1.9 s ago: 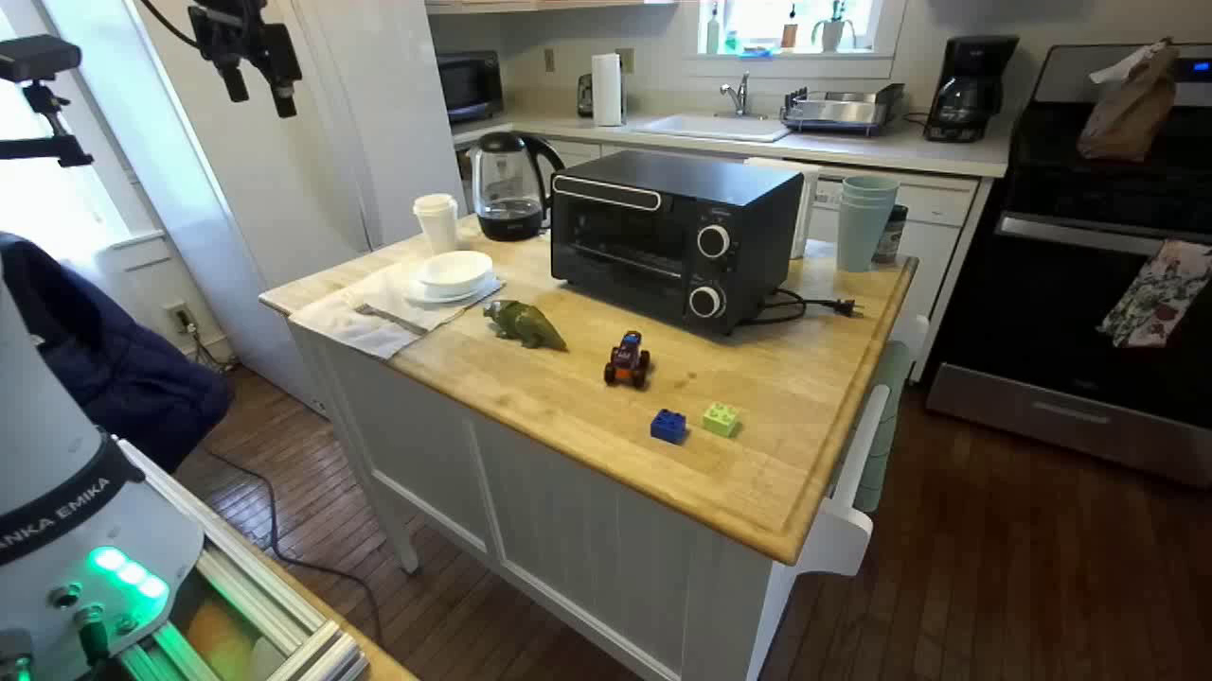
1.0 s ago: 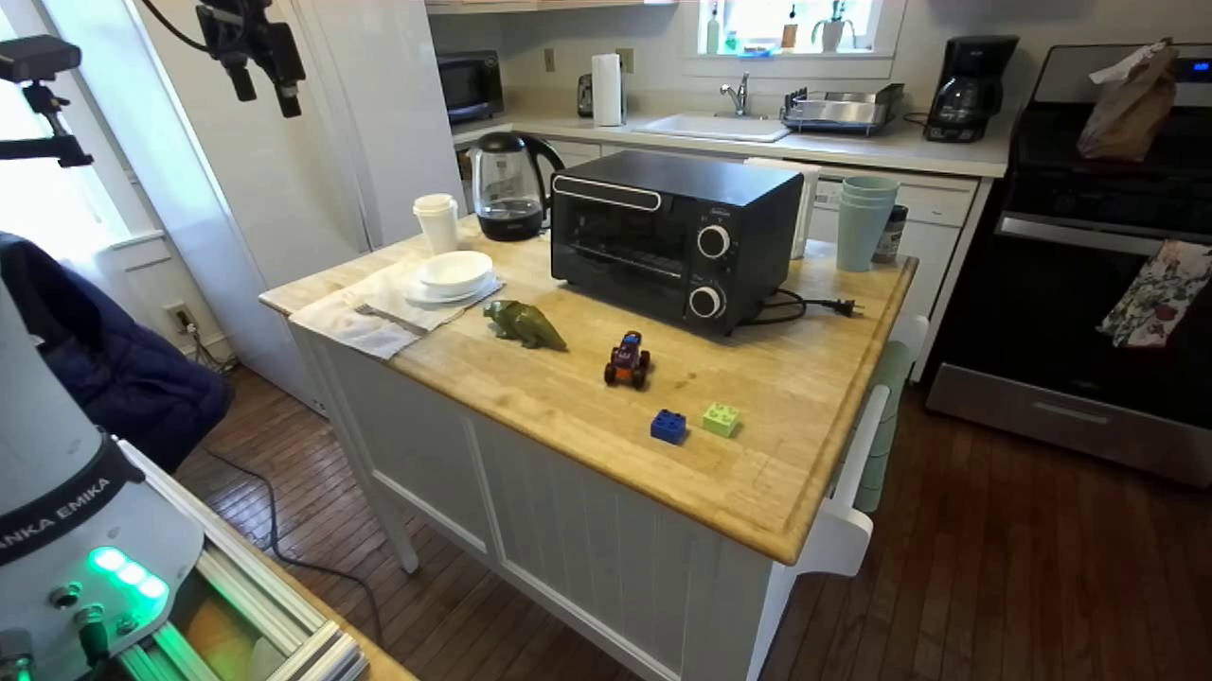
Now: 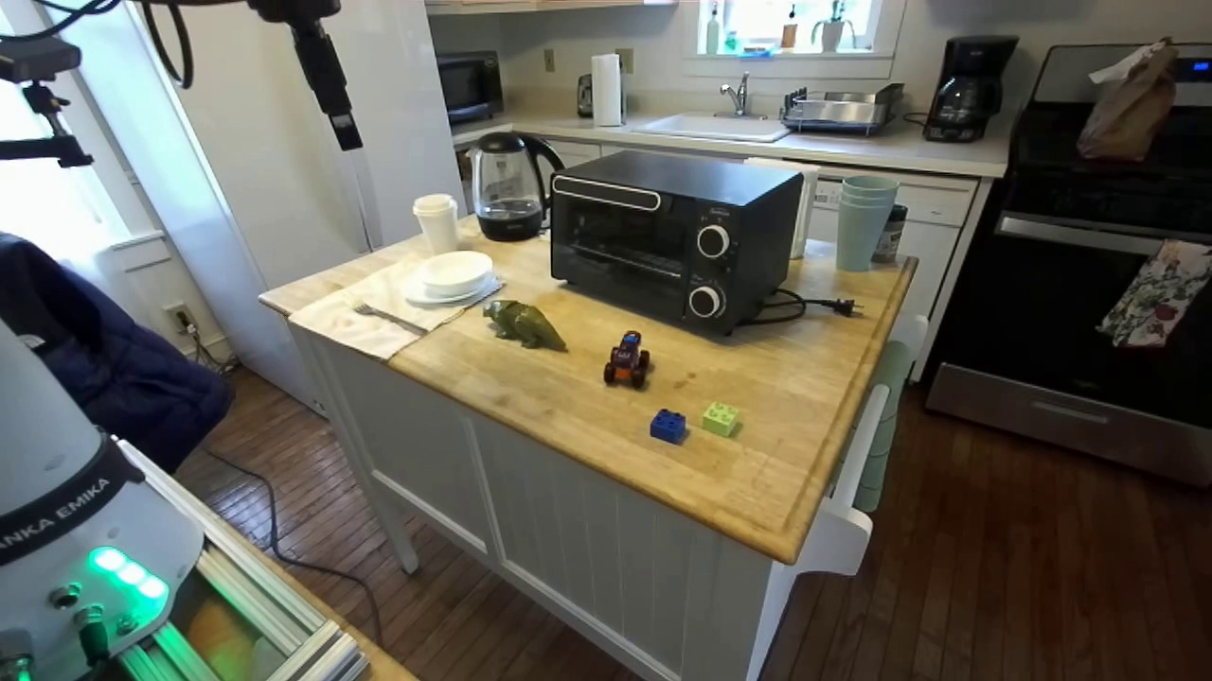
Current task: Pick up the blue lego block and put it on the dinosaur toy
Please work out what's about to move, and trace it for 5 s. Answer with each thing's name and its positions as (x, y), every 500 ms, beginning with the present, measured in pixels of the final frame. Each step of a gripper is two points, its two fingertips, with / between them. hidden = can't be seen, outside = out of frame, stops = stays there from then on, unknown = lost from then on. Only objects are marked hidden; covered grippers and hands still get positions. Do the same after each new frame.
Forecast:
gripper: (355, 146)/(348, 123) (369, 149)/(369, 123) (435, 187)/(464, 144) (473, 219)/(506, 172) (504, 237)/(544, 187) (605, 309)/(653, 255) (634, 367)/(682, 320) (634, 418)/(679, 374) (638, 418)/(682, 374) (639, 420)/(682, 375) (641, 430)/(671, 380)

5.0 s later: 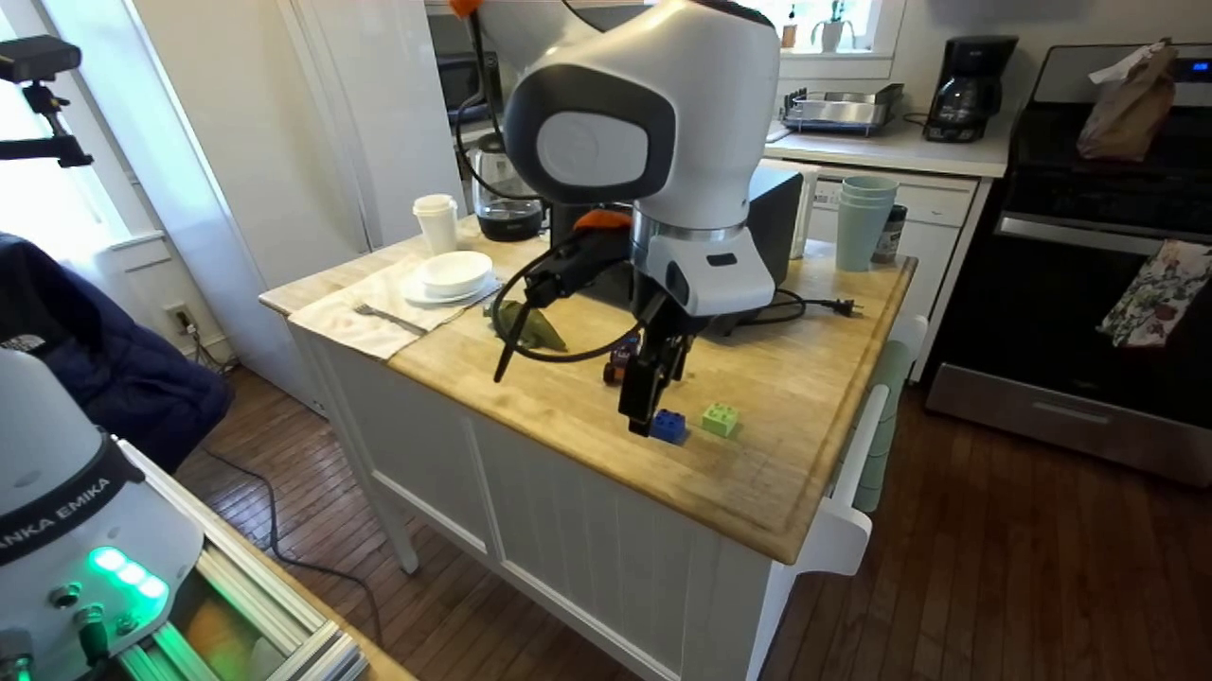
blue lego block: (669, 426) (669, 426) (669, 426) (669, 426) (669, 426) (669, 427) (653, 401) (636, 373) (618, 350) (598, 342) (565, 328)
gripper: (641, 430)/(671, 380) (640, 436)/(663, 386) (647, 438)/(669, 389) (653, 443)/(677, 393) (659, 441)/(676, 407) (659, 444)/(676, 408) (667, 436)/(676, 417) (648, 396)/(657, 377) (615, 362)/(625, 344) (609, 360)/(619, 342) (559, 338)/(569, 323)

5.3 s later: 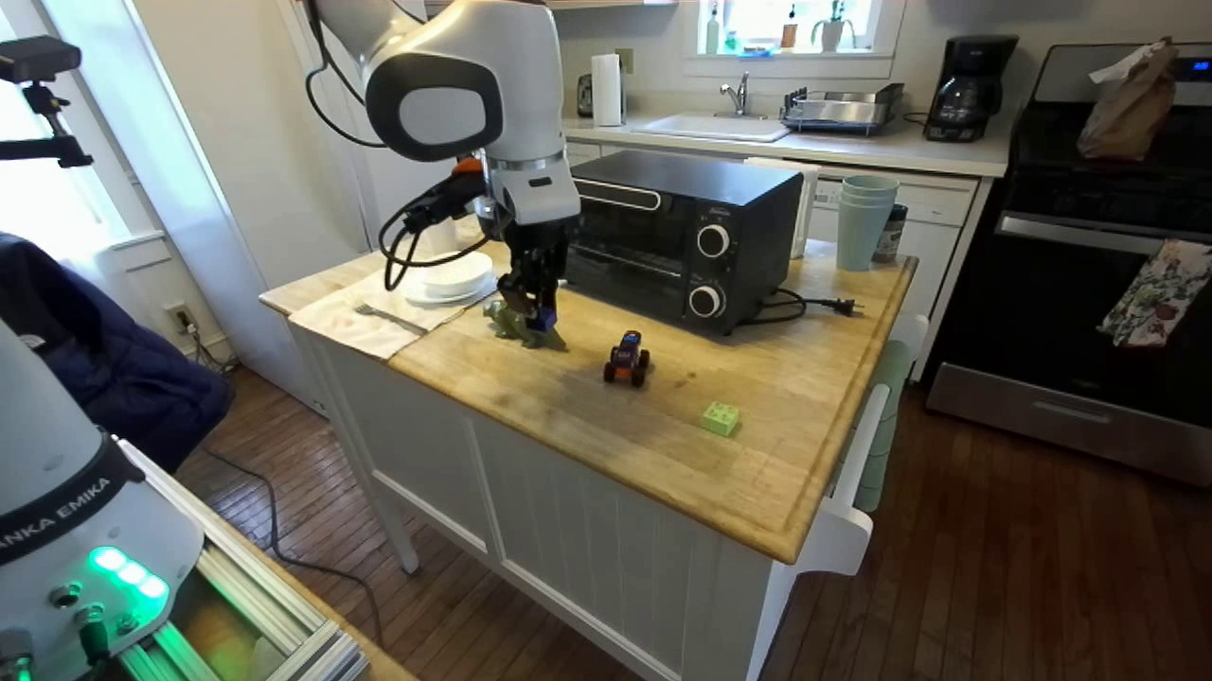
blue lego block: (542, 318) (531, 314) (520, 311) (510, 305) stops
gripper: (537, 327)/(549, 313) (514, 319)/(528, 306) (515, 321)/(529, 308) (502, 312)/(516, 299) (506, 307)/(519, 295) stops

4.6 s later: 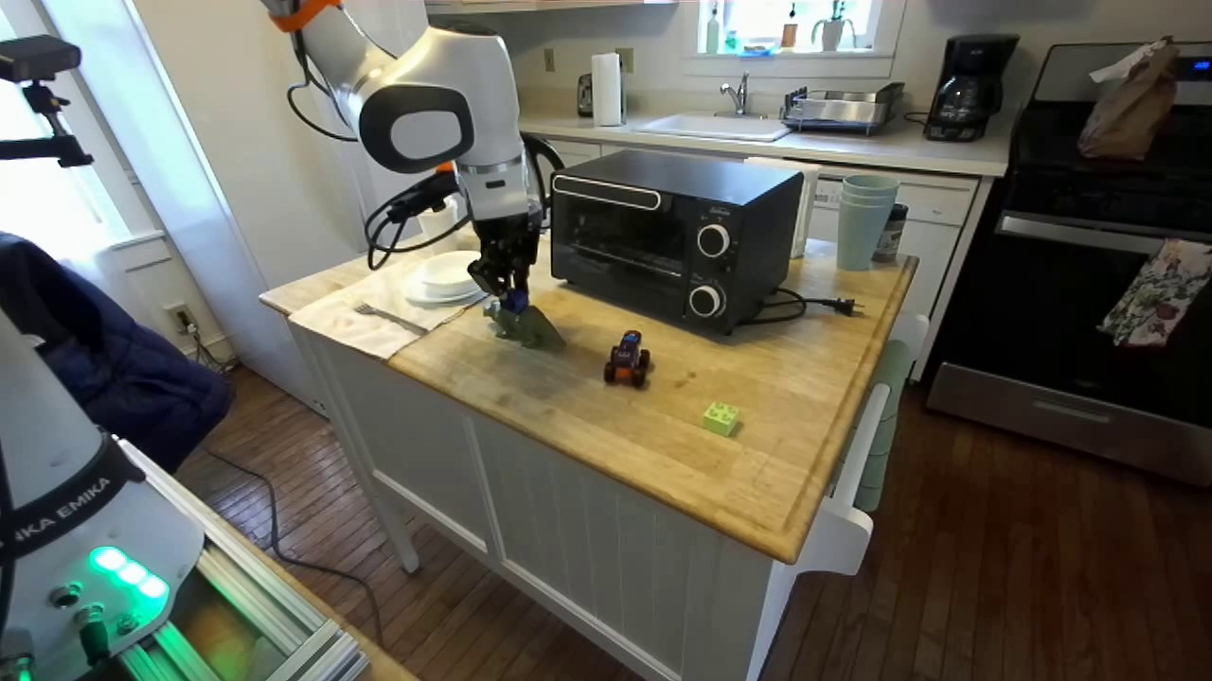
gripper: (509, 307)/(522, 295) (511, 306)/(524, 294) (513, 305)/(525, 293) (514, 306)/(526, 294) (513, 308)/(525, 296) (509, 311)/(528, 292) (502, 311)/(534, 280) (509, 292)/(537, 260) (509, 262)/(532, 231) (512, 232)/(528, 202) (505, 207)/(515, 180)

